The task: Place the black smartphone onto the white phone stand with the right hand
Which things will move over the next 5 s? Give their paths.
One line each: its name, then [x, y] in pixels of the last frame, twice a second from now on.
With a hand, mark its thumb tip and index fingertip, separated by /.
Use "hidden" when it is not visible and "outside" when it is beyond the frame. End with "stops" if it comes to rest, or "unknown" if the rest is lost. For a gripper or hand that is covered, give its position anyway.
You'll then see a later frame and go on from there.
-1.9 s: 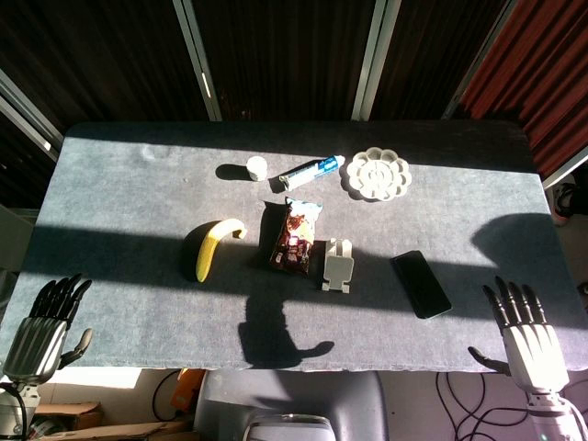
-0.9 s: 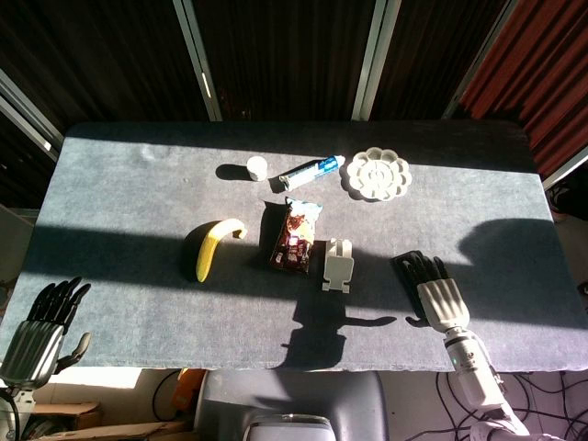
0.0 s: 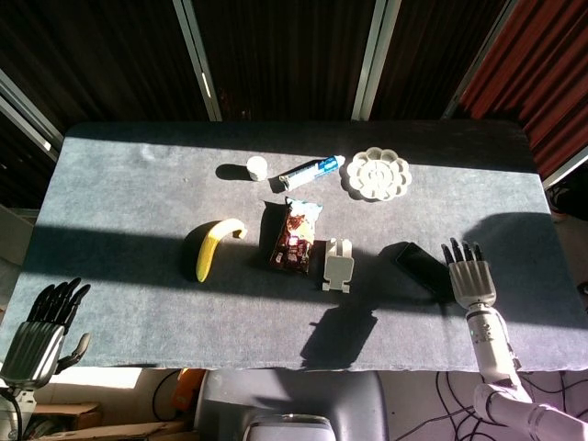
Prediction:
black smartphone: [429, 272] [435, 250] [435, 248] [435, 249] [436, 249] [437, 249] [437, 248] [435, 249] [435, 249] [435, 250] [430, 249]
left robot hand: [87, 334]/[89, 286] [95, 332]/[98, 283] stops
right robot hand: [445, 298]/[443, 245] [461, 265]/[466, 211] [451, 272]/[453, 221] [443, 268]/[445, 224] [440, 266]/[442, 227] [441, 265]/[442, 227] [441, 265]/[441, 227] [438, 265]/[439, 230] [438, 265]/[438, 230] [437, 266]/[438, 231] [436, 265]/[434, 230]

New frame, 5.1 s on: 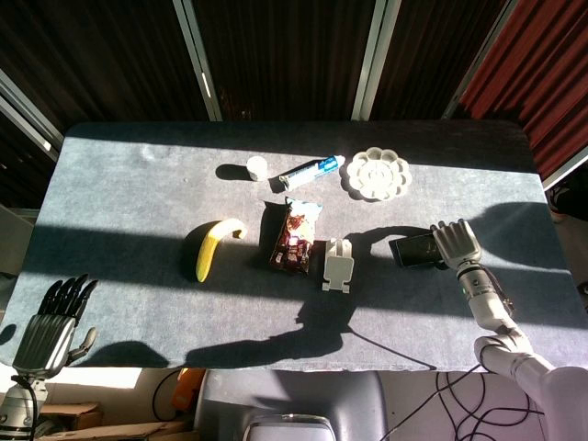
black smartphone: [429, 249] [425, 238] [414, 232] [385, 236] [359, 242] [348, 250] [342, 256] [339, 259] [341, 259] [345, 257] [347, 255]
right robot hand: [435, 265]/[433, 230] [433, 255]/[427, 220] [425, 246]/[414, 216] [393, 250]/[371, 227] [375, 251]/[341, 232] [364, 258]/[327, 243] [358, 263]/[321, 249] [354, 267]/[318, 255] [356, 267]/[320, 255] [359, 267]/[322, 256] [361, 266]/[315, 258]

